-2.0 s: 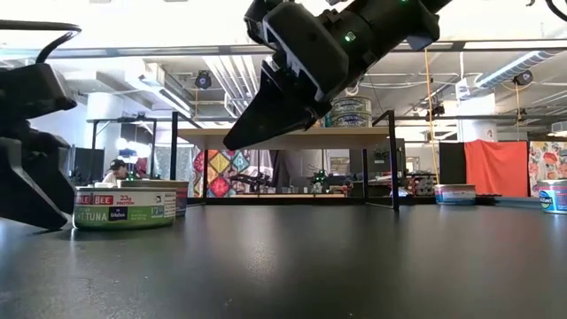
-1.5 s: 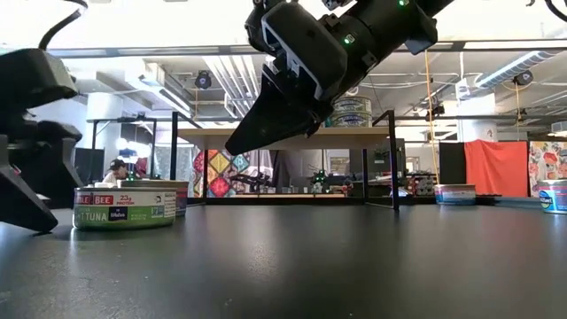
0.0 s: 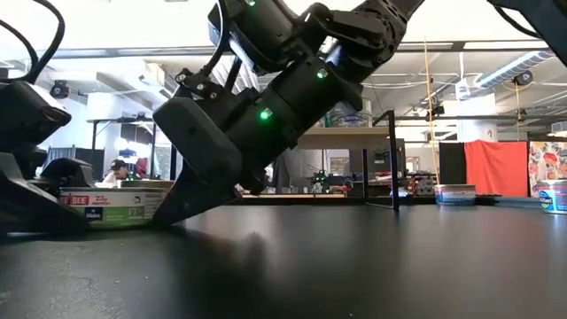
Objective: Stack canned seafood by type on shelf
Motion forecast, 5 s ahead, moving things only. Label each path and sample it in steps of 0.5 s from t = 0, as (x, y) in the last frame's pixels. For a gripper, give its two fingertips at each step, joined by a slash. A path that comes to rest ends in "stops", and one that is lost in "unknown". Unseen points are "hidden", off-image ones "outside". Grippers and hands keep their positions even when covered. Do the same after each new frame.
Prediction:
green Bumble Bee tuna can: (112, 208) (137, 185) (149, 187) (158, 193) (167, 189) (184, 148) (206, 81) (226, 85) (243, 105) (252, 116) (252, 117)
left gripper: (87, 227)/(111, 211) (115, 191)/(134, 184) (128, 198)/(144, 186) (139, 210)/(151, 193) (153, 205)/(165, 189) (179, 158)/(184, 151) (211, 84)/(208, 90) (238, 89)/(222, 95) (259, 111)/(231, 115) (269, 123)/(234, 125) (269, 124)/(234, 125)
right gripper: (159, 224)/(154, 220) (182, 218)/(176, 213) (197, 223)/(191, 218) (209, 225)/(203, 221) (217, 209)/(211, 205) (236, 150)/(231, 146) (263, 62)/(259, 58) (276, 50)/(272, 47) (285, 60)/(281, 58) (284, 75)/(280, 72) (270, 91)/(266, 88)

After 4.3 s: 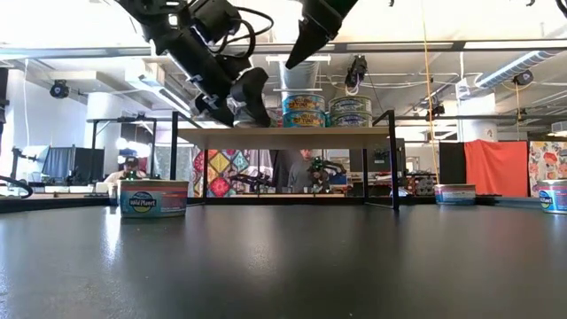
green Bumble Bee tuna can: (252, 116) (252, 117) (253, 117) (253, 118) (252, 118) (255, 118) (256, 119) (260, 119) (265, 120) stops
left gripper: (268, 123)/(234, 125) (269, 124)/(234, 125) (269, 124)/(234, 125) (269, 125)/(234, 125) (266, 124)/(231, 125) (252, 119)/(226, 123) (221, 109)/(212, 105) (186, 113)/(188, 102) (151, 134)/(158, 133) (123, 142)/(131, 141) (113, 132)/(116, 129)
right gripper: (290, 68)/(286, 66) (275, 84)/(272, 82) (261, 101)/(258, 98) (252, 113)/(249, 110) (260, 109)/(256, 107) (263, 110)/(260, 108) (265, 112)/(261, 109) (262, 107)/(259, 104) (250, 86)/(246, 83) (245, 63)/(241, 59) (271, 72)/(266, 68)

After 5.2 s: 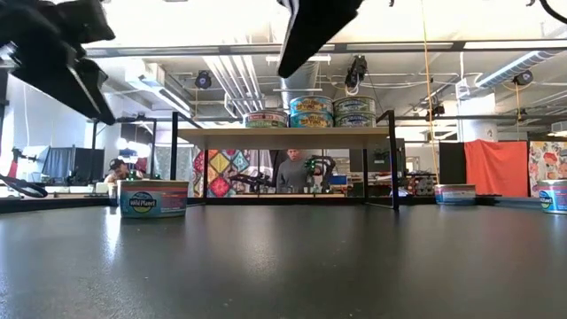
green Bumble Bee tuna can: (128, 196) (128, 196) (128, 196) (128, 196) (128, 196) (126, 196) (121, 197) (101, 204) (178, 209) (206, 212) (205, 213)
blue Wild Planet can: (153, 198) (153, 198) (153, 198) (153, 198) (153, 198) (153, 198) (153, 198) (168, 199) (233, 200) (259, 200) (259, 200)
left gripper: (111, 123)/(113, 121) (136, 105)/(139, 103) (136, 115)/(140, 112) (139, 136)/(144, 134) (148, 179)/(152, 177) (146, 186)/(152, 184) (132, 185)/(139, 184) (115, 189)/(123, 187) (193, 189)/(202, 186) (159, 94)/(165, 90) (91, 51)/(96, 48)
right gripper: (283, 78)/(278, 74) (307, 83)/(301, 79) (318, 87)/(311, 82) (330, 90)/(322, 85) (342, 89)/(334, 84) (366, 79)/(357, 73) (445, 37)/(434, 31) outside outside outside (285, 154)/(272, 142)

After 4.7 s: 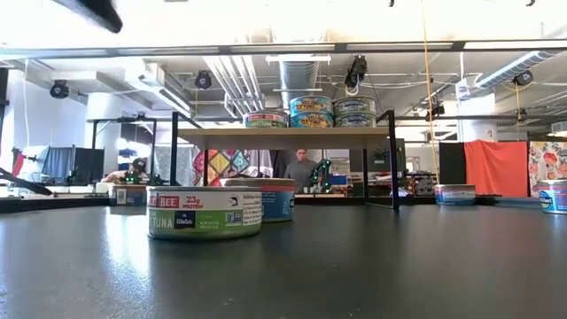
green Bumble Bee tuna can: (205, 213) (205, 213) (205, 213) (207, 213) (214, 212) (221, 211) (224, 210) (224, 210) (224, 208) (228, 173) (228, 97)
left gripper: (115, 31)/(120, 27) (74, 65)/(81, 62) (81, 167)/(115, 158) (101, 225)/(161, 205) (134, 233)/(196, 209) (164, 228)/(215, 208) (176, 230)/(220, 209) (192, 233)/(225, 211) (207, 229)/(231, 209) (227, 187)/(235, 175) (234, 102)/(229, 105)
right gripper: outside (285, 154)/(272, 142) (261, 200)/(250, 189) (249, 223)/(241, 214) (255, 230)/(248, 222) (266, 233)/(260, 227) (272, 231)/(266, 226) (277, 230)/(271, 224) (274, 230)/(268, 225) (263, 192)/(258, 187) (237, 99)/(232, 95)

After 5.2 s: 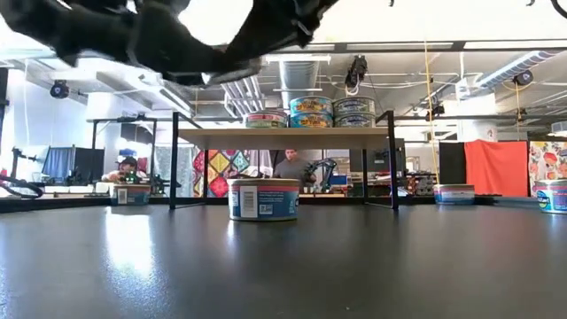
green Bumble Bee tuna can: (228, 66) (250, 91) (256, 91) (260, 99) (263, 101) (263, 100) (264, 100) (264, 106) stops
left gripper: (237, 67)/(227, 76) (257, 97)/(241, 97) (261, 95)/(244, 96) (265, 104)/(247, 104) (267, 106)/(248, 106) (268, 104)/(249, 105) (268, 105)/(249, 105) (268, 113)/(249, 111) (267, 113)/(247, 111) (265, 112)/(245, 110) (263, 110)/(242, 110)
right gripper: (226, 62)/(222, 58) (236, 60)/(232, 56) (253, 72)/(250, 68) (260, 89)/(258, 86) (262, 91)/(259, 88) (262, 89)/(259, 86) (262, 89)/(259, 86) (261, 98)/(259, 95) stops

